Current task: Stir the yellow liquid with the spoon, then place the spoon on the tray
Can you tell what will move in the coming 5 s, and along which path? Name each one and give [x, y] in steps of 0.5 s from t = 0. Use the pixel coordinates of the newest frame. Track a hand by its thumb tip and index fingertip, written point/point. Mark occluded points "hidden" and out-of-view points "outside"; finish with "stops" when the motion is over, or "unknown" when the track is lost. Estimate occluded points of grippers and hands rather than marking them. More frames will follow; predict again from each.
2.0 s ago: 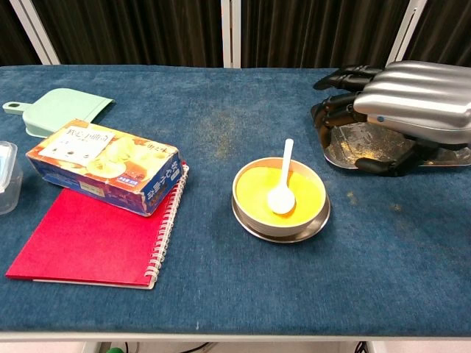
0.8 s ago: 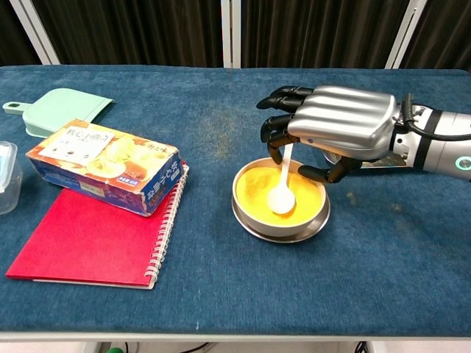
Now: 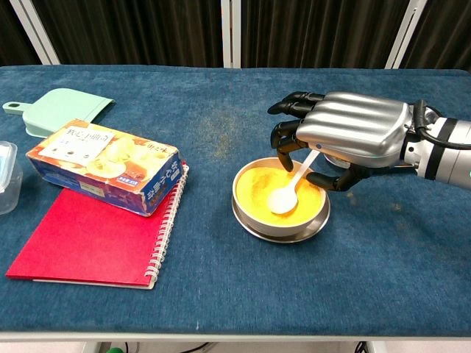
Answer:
white plastic spoon: [291, 185] [291, 185] [290, 184] [289, 179] [296, 165] [306, 156] [295, 159] [283, 172] [293, 134] [295, 138] [289, 140]
silver five-fingered robot hand: [308, 176]/[290, 170] [304, 174]/[289, 168] [302, 175]/[292, 170] [301, 171]/[295, 165] [309, 156]/[302, 151] [320, 141]/[312, 137] [302, 143]/[294, 140] [293, 159]/[285, 154] [308, 126]/[303, 119] [303, 121]/[296, 117] [294, 125]/[285, 122]

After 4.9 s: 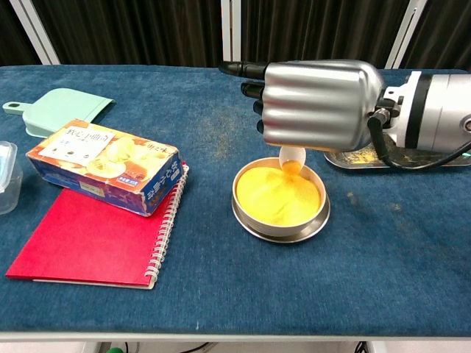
white plastic spoon: [294, 134] [274, 158] [276, 168] [294, 137] [292, 136] [283, 118] [271, 132] [271, 131] [284, 113] [355, 104] [387, 123]
silver five-fingered robot hand: [298, 118]/[289, 116] [281, 145]/[272, 142] [286, 151]/[277, 147] [311, 127]/[305, 121] [300, 119]/[291, 116] [288, 107]/[278, 105] [276, 121]/[266, 119] [276, 121]/[266, 118] [290, 99]/[281, 96] [368, 94]/[361, 88] [409, 123]/[394, 110]

